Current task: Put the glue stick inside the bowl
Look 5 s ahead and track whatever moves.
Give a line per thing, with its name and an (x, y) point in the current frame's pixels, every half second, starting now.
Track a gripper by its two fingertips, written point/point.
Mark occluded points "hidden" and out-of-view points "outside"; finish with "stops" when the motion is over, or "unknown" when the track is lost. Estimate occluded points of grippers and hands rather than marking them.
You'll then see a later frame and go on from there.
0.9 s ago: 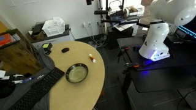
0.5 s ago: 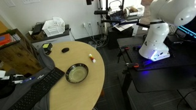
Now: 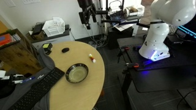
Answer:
glue stick: (92, 58) (92, 58) (92, 58) (92, 58) (92, 58) (92, 58) (92, 58) (91, 58) (88, 59) (84, 61) (80, 68)
gripper: (94, 22)/(89, 29) (98, 38)/(91, 43) (100, 48)/(92, 52) (99, 47)/(92, 51) (97, 51)/(90, 54) (96, 54)/(89, 58) (94, 57)/(89, 60) (93, 58)/(90, 59) (89, 56)/(86, 57) (85, 62)/(82, 64) (82, 65)/(77, 67)

